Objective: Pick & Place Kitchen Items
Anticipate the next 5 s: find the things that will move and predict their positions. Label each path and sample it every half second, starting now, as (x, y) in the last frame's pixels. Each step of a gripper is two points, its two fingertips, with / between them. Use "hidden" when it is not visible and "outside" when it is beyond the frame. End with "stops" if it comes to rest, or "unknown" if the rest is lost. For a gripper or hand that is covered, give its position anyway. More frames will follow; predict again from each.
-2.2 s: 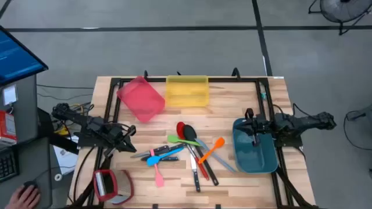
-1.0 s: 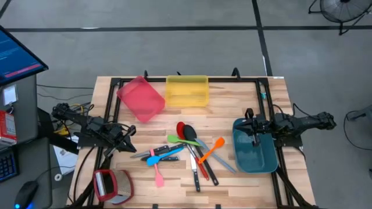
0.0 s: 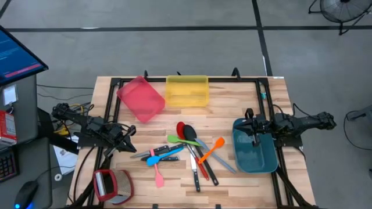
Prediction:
orange spatula: (213, 149) (213, 149) (213, 149) (213, 149) (213, 149) (212, 150) (211, 152) (211, 152) (211, 151) (209, 146) (199, 121)
robot's right gripper: (234, 126)/(234, 126) (235, 125)/(235, 125) (243, 111)/(243, 107) (223, 131)/(222, 121) (218, 143)/(215, 134) (213, 148)/(210, 140) (212, 151)/(208, 142) (214, 151)/(209, 143) (215, 152)/(212, 146) (213, 145)/(213, 144) (195, 118)/(195, 117)

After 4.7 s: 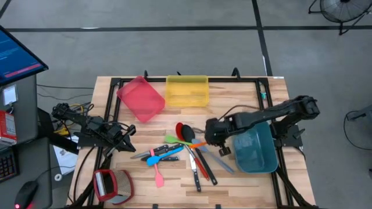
orange spatula: (207, 143) (193, 106) (189, 84) (192, 88) (193, 91) stops
robot's right gripper: (209, 141)/(208, 140) (189, 100)/(189, 99) (190, 85)/(190, 84) (194, 91)/(194, 90) (195, 91)/(197, 88) (200, 83)/(203, 76) (207, 106)/(209, 100) (207, 137)/(209, 128) (208, 145)/(209, 135) (207, 153)/(210, 144) (207, 152)/(211, 143)

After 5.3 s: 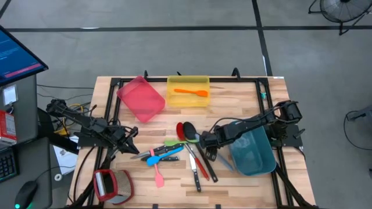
blue-gray spoon: (212, 149) (212, 147) (207, 135) (246, 134) (253, 141) (247, 144) (242, 143) (243, 138) (239, 140) (238, 142) (237, 145)
teal plastic bin: (251, 147) (253, 140) (253, 140) (253, 140) (253, 140) (250, 142) (247, 142) (245, 141) (242, 142) (240, 143) (238, 145)
robot's right gripper: (209, 150)/(211, 145) (207, 148)/(207, 147) (203, 132)/(204, 131) (247, 130)/(248, 129) (249, 140)/(250, 139) (235, 148)/(237, 147) (240, 142)/(241, 141) (243, 137)/(244, 136) (234, 141)/(235, 140) (235, 142)/(237, 141) (232, 144)/(237, 140)

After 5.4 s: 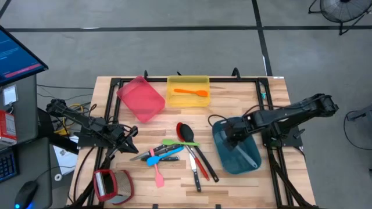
blue-gray spoon: (236, 146) (235, 146) (239, 148) (251, 158) stops
teal plastic bin: (237, 146) (237, 146) (241, 148) (252, 157) stops
robot's right gripper: (227, 143)/(231, 139) (208, 123)/(209, 123) (218, 123)/(218, 122) (233, 128)/(233, 128) (213, 119)/(213, 119) (187, 130)/(188, 125) (186, 144)/(187, 135) (188, 148)/(188, 138) (190, 147)/(190, 138) (192, 145)/(192, 141) (191, 142)/(191, 142)

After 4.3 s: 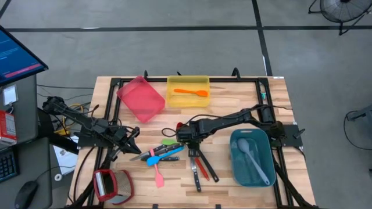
robot's right gripper: (191, 145)/(191, 140) (192, 143)/(192, 142) (190, 142)/(190, 142) (190, 141)/(190, 140) (185, 146)/(185, 137) (188, 144)/(188, 139) (189, 142)/(189, 141) (189, 140)/(189, 140) (187, 140)/(187, 138) (175, 145)/(174, 138) (178, 143)/(177, 137)

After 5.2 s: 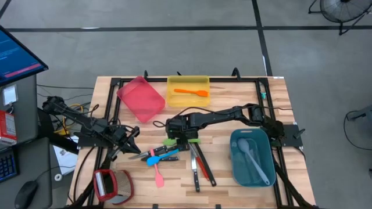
green spatula: (179, 141) (179, 141) (179, 140) (177, 133) (176, 112) (180, 89) (187, 90) (189, 95) stops
robot's right gripper: (177, 140)/(177, 134) (179, 143)/(178, 137) (180, 141)/(180, 140) (175, 135)/(175, 135) (174, 112)/(174, 112) (179, 85)/(179, 85) (185, 92)/(185, 92) (189, 94)/(190, 93) (190, 95)/(192, 91) (197, 100)/(200, 94) (195, 128)/(198, 121)

